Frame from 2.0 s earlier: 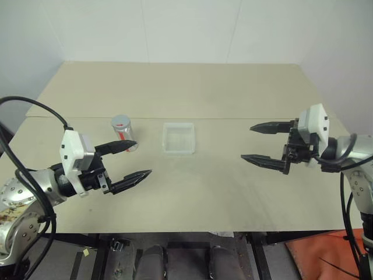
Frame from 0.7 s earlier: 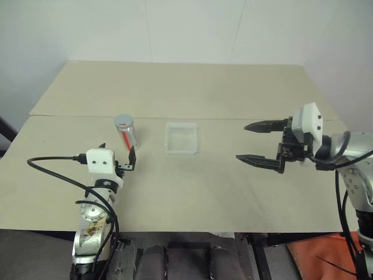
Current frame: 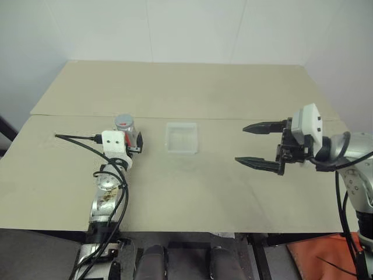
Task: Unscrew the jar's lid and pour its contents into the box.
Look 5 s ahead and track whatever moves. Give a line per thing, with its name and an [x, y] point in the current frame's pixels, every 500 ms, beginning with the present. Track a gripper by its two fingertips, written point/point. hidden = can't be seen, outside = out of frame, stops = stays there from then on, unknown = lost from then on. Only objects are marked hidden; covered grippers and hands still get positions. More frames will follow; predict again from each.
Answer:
silver jar with red stripe: [128, 134] [131, 132] [133, 118] [153, 120] [172, 126] [183, 129] [182, 144] [185, 164] [173, 153] [179, 132] [180, 132]
gray lid with red arrow: [124, 121] [129, 120] [130, 99] [150, 100] [170, 106] [183, 109] [182, 125] [187, 147] [173, 135] [177, 114] [178, 114]
left gripper: [113, 131]/[140, 131] [122, 129]/[138, 129] [129, 110]/[143, 119] [150, 111]/[162, 123] [171, 117]/[180, 130] [183, 120]/[191, 134] [184, 133]/[188, 150] [186, 150]/[189, 173] [174, 142]/[177, 162] [178, 124]/[186, 137] [179, 123]/[187, 136]
right gripper: [242, 129]/[234, 158] [240, 132]/[234, 162] [224, 120]/[219, 151] [205, 106]/[197, 132] [188, 103]/[179, 121] [177, 100]/[168, 115] [173, 115]/[169, 135] [170, 138]/[181, 163] [171, 125]/[177, 160] [190, 100]/[174, 121] [185, 99]/[166, 118]

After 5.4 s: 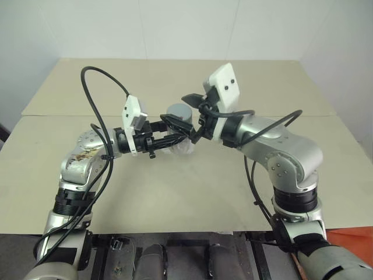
silver jar with red stripe: [181, 132] [176, 134] [169, 136] [169, 134] [173, 132] [173, 133] [171, 133] [169, 133] [170, 136] stops
gray lid with red arrow: [180, 113] [174, 115] [168, 118] [167, 116] [172, 114] [172, 115] [169, 115] [167, 114] [168, 117] [166, 116] [168, 118]
left gripper: [180, 123]/[187, 136] [175, 125]/[182, 138] [169, 127]/[176, 141] [168, 125]/[176, 139] [173, 125]/[181, 137] [173, 125]/[180, 138] [171, 124]/[178, 138] [169, 125]/[176, 138] [170, 128]/[177, 141] stops
right gripper: [181, 98]/[160, 116] [188, 100]/[167, 118] [196, 101]/[177, 121] [191, 95]/[173, 117] [175, 96]/[156, 117] [176, 100]/[158, 121] [185, 102]/[168, 124] [192, 101]/[174, 123] [198, 100]/[181, 121] [198, 112]/[189, 137] [182, 107]/[172, 132]

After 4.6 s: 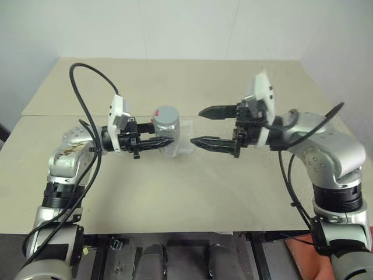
silver jar with red stripe: [167, 134] [170, 137] [171, 137] [169, 138] [169, 150] [167, 167] [160, 138] [156, 119] [157, 106] [162, 92] [165, 87]
gray lid with red arrow: [166, 116] [169, 119] [170, 119] [168, 120] [173, 120] [199, 96] [218, 122] [230, 142] [233, 147] stops
left gripper: [168, 127]/[174, 140] [171, 129]/[177, 143] [171, 129]/[177, 143] [171, 130]/[176, 144] [170, 142]/[175, 158] [169, 159]/[173, 175] [159, 131]/[167, 145] [153, 113]/[164, 124] [154, 100]/[164, 105] [162, 87]/[168, 83] [165, 84]/[172, 80]
right gripper: [198, 114]/[190, 141] [178, 105]/[167, 130] [169, 106]/[157, 129] [163, 110]/[156, 128] [167, 109]/[161, 129] [192, 85]/[185, 106] [214, 115]/[205, 125] [229, 135]/[218, 142] [231, 133]/[218, 147] [224, 125]/[214, 145] [220, 127]/[211, 147]

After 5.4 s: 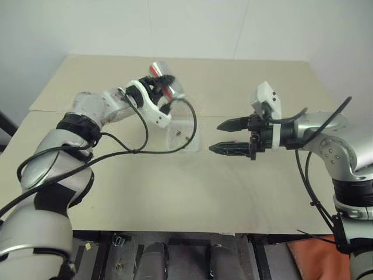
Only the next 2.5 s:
silver jar with red stripe: [167, 83] [155, 94] [148, 113] [144, 125] stops
left gripper: [167, 81]/[175, 78] [152, 92]/[162, 88] [142, 110]/[155, 110] [135, 124]/[150, 127] [130, 140]/[149, 148] [128, 148]/[148, 161]
right gripper: [216, 128]/[209, 148] [220, 125]/[212, 145] [225, 121]/[216, 141] [227, 119]/[218, 139] [228, 121]/[218, 142] [228, 123]/[219, 145]

